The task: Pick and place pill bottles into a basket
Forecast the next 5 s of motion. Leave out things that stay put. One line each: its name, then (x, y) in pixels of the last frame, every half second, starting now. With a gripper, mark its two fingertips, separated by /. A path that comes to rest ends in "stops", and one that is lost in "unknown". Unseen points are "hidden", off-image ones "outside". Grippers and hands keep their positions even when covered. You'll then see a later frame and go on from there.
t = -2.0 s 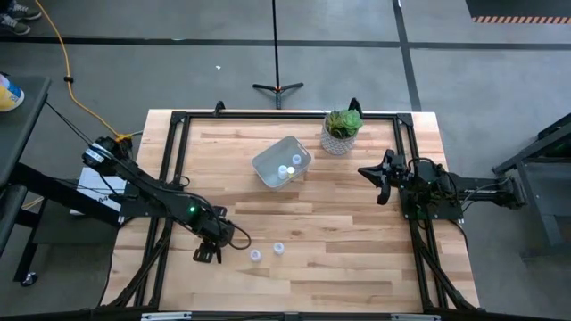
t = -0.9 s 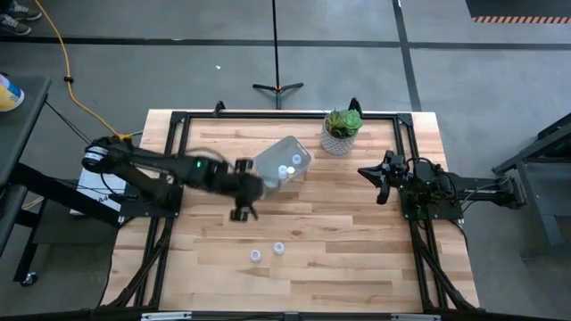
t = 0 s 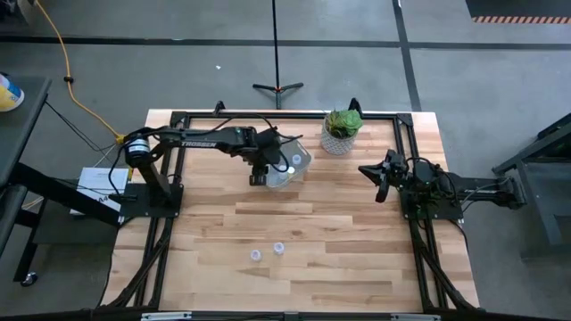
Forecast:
robot's left gripper: (268, 161)/(268, 171) (268, 162)/(268, 173) (269, 148)/(269, 166) (273, 188)/(270, 203) (267, 235)/(264, 252) (264, 242)/(260, 263) (261, 245)/(257, 266) (260, 245)/(257, 265) (260, 246)/(258, 263) (261, 249)/(259, 260) (275, 204)/(273, 215)

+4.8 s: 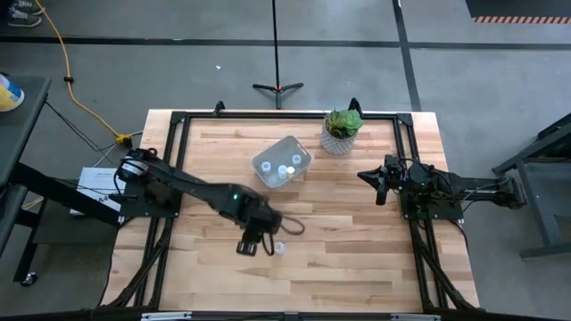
robot's left gripper: (263, 225)/(260, 237) (275, 174)/(276, 185) (275, 168)/(276, 178) (272, 173)/(274, 183) (273, 172)/(275, 184) (278, 162)/(279, 182) (290, 204)/(283, 222) (288, 238)/(275, 256) (288, 244)/(277, 261) (286, 244)/(275, 260) (284, 244)/(276, 255)

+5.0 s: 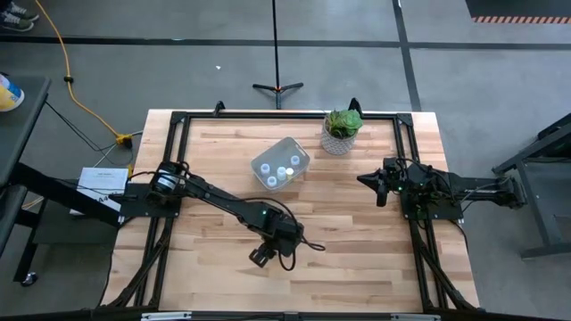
robot's left gripper: (284, 244)/(276, 255) (288, 224)/(282, 234) (285, 159)/(284, 170) (282, 147)/(283, 156) (283, 153)/(284, 162) (282, 148)/(284, 162) (299, 155)/(299, 159) (234, 161)/(234, 162) (222, 172)/(222, 174) (227, 174)/(226, 176) (227, 176)/(227, 178)

